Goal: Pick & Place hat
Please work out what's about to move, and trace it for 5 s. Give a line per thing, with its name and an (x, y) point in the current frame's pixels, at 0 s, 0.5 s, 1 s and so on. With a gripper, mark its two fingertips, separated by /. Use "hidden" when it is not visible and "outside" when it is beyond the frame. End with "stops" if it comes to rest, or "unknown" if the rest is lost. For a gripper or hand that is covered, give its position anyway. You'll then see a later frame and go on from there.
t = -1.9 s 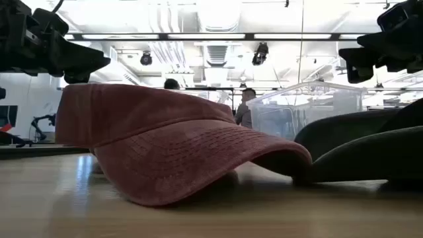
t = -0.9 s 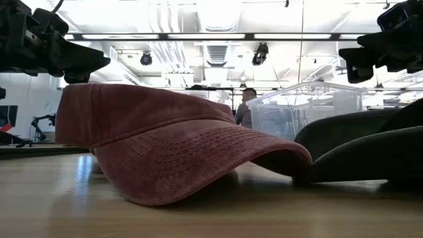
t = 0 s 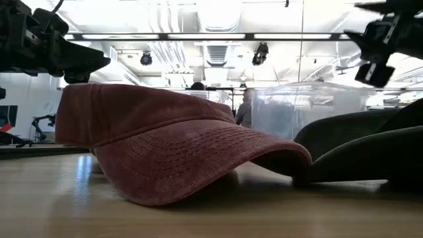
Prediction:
maroon visor hat: (180, 140) (180, 140) (180, 140) (180, 140) (177, 140) (164, 137) (152, 133) (147, 132) stops
dark green cap: (373, 144) (373, 144) (373, 144) (373, 144) (373, 142) (341, 89) (310, 36) (296, 41) (295, 85) (294, 120) (294, 120)
clear plastic bin: (306, 119) (298, 120) (298, 120) (298, 120) (298, 120) (298, 120) (298, 120) (297, 120) stops
robot's left gripper: (106, 63)/(101, 57) (106, 63)/(101, 57) (106, 63)/(101, 57) (106, 63)/(101, 57) (106, 63)/(101, 57) (106, 63)/(101, 57) (106, 63)/(101, 57) (106, 63)/(101, 57) (106, 63)/(101, 57) (106, 63)/(101, 57) (109, 55)/(105, 48)
robot's right gripper: (355, 6)/(345, 28) outside/(336, 14) (366, 57)/(360, 75) (372, 106)/(353, 120) (377, 159)/(368, 163) (365, 99)/(365, 99) outside (297, 33)/(297, 33) (288, 83)/(288, 83) (286, 104)/(292, 102) (278, 38)/(292, 43)

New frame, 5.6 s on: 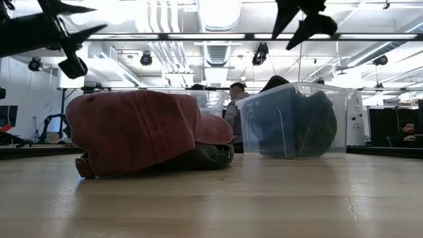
maroon visor hat: (147, 132) (147, 132) (147, 132) (106, 134) (101, 130) (100, 129) (102, 130) (114, 129) (136, 91) (157, 49) (174, 81)
charcoal cap with buckle: (173, 147) (173, 147) (173, 147) (153, 141) (155, 139) (155, 139) (157, 141) (165, 140) (179, 140) (185, 145) (185, 145)
robot's left gripper: (108, 29)/(103, 16) (107, 42)/(106, 29) (90, 83)/(91, 69) (87, 146)/(91, 139) (91, 159)/(94, 154) (88, 165)/(91, 161) (87, 167)/(91, 163) (96, 162)/(100, 157) (125, 77)/(128, 65) outside (133, 9)/outside
robot's right gripper: (272, 40)/(285, 49) (241, 27)/(255, 46) (220, 73)/(240, 90) (225, 102)/(245, 112) (202, 90)/(221, 103) (195, 73)/(212, 88) (200, 87)/(217, 101) (178, 82)/(192, 100) (188, 56)/(188, 56) outside (202, 73)/(202, 73)

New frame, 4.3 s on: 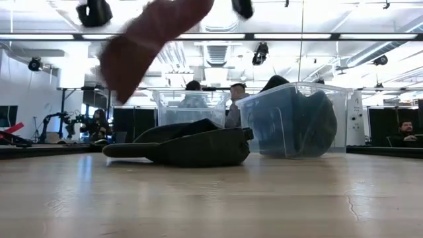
maroon visor hat: (151, 36) (167, 68) (183, 101) (196, 126) stops
charcoal cap with buckle: (185, 145) (185, 145) (185, 145) (185, 145) (185, 145) (185, 145) (183, 145) (182, 146) (188, 108) (196, 60) (203, 12)
robot's left gripper: outside outside (121, 65)/(122, 55) (126, 100)/(130, 98) (140, 110)/(140, 107) (149, 125)/(149, 123) (152, 122)/(152, 120) (151, 133)/(151, 129) (133, 100)/(133, 100) (160, 20)/(160, 20) outside
robot's right gripper: outside (208, 44)/(208, 44) (189, 60)/(198, 66) (216, 43)/(228, 58) (216, 114)/(233, 125) (228, 127)/(246, 138) (265, 161)/(282, 166) (257, 155)/(273, 159) (234, 88)/(247, 96) (255, 6)/(265, 21) (260, 2)/(270, 18)

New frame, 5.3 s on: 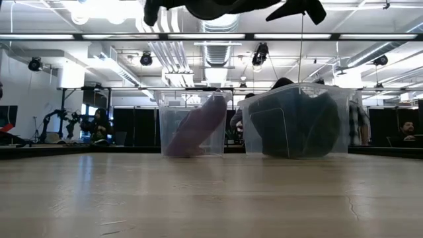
dark green cap: (295, 121) (295, 121) (295, 121) (295, 121) (295, 121) (295, 121) (299, 123) (305, 127) stops
charcoal cap with buckle: (218, 3) (225, 4) (232, 11) (239, 10) (254, 7) (278, 37) (287, 73) (292, 95) stops
clear plastic bin: (296, 121) (296, 121) (296, 121) (296, 121) (296, 121) (296, 121) (298, 121) (304, 120) stops
robot's left gripper: outside outside (199, 12)/(199, 12) (210, 12)/(210, 12) (219, 5)/(219, 5) (205, 24)/(211, 11) (187, 24)/(195, 10) (184, 28)/(192, 14) (184, 22)/(191, 7) (173, 12)/outside (134, 8)/outside
robot's right gripper: (254, 5)/(265, 20) (265, 11)/(276, 24) (264, 2)/(273, 16) outside/(273, 20) (261, 8)/(267, 18) (293, 46)/(293, 46) (303, 80)/(304, 80) (316, 108)/(319, 107) (307, 63)/(317, 66) (307, 43)/(313, 52) (330, 53)/(335, 61)

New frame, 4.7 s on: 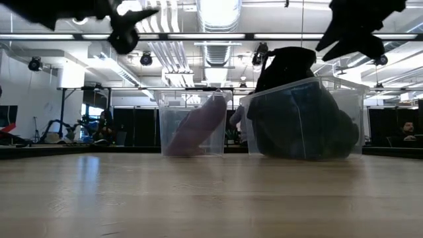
robot's left gripper: (156, 1)/outside (122, 19)/outside (106, 42)/(93, 19) (107, 43)/(96, 21) (106, 45)/(94, 23) (101, 55)/(86, 43) (106, 62)/(96, 50) stops
robot's right gripper: (316, 51)/(321, 59) (324, 45)/(327, 53) (335, 42)/(334, 53) (338, 45)/(338, 53) (337, 62)/(337, 69) (337, 68)/(337, 74) (337, 69)/(337, 75) (337, 69)/(337, 75) (358, 36)/(347, 43) (361, 42)/(349, 49) (366, 39)/(352, 46)

